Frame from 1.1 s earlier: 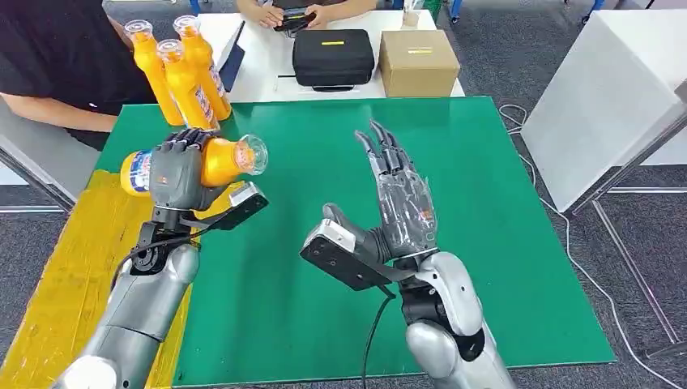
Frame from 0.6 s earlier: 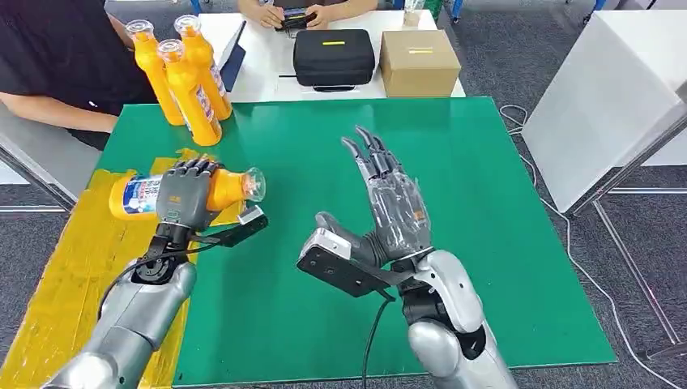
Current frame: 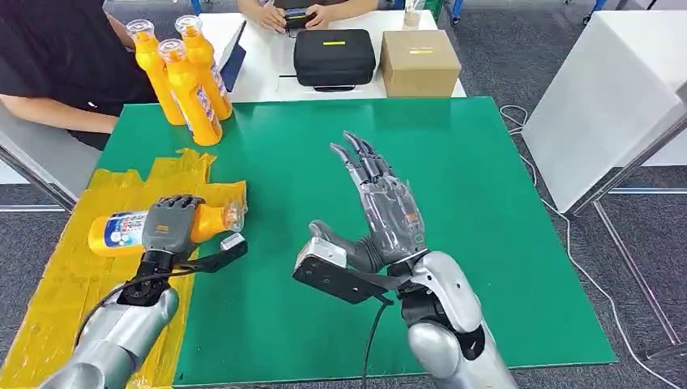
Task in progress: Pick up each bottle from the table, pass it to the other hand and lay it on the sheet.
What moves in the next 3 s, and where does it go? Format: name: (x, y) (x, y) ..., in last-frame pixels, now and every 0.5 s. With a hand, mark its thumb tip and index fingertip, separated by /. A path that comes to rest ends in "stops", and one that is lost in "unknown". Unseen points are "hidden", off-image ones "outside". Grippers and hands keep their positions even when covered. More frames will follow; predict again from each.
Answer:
orange juice bottle: (162, 228) (153, 242) (175, 223) (176, 226) (177, 228) (149, 211) (140, 101)
left robot hand: (193, 239)/(202, 202) (187, 255)/(194, 215) (216, 255)/(222, 200) (188, 204)/(204, 151) (124, 116)/(164, 68) (161, 113)/(202, 74) (177, 121)/(215, 89)
right robot hand: (313, 225)/(331, 145) (306, 227)/(323, 144) (301, 220)/(318, 139) (320, 192)/(333, 117) (352, 146)/(357, 81) (331, 135)/(338, 88) (335, 142)/(340, 97)
hand of person in black shirt: outside outside outside outside outside (133, 187)/(120, 221) (148, 130)/(157, 145)

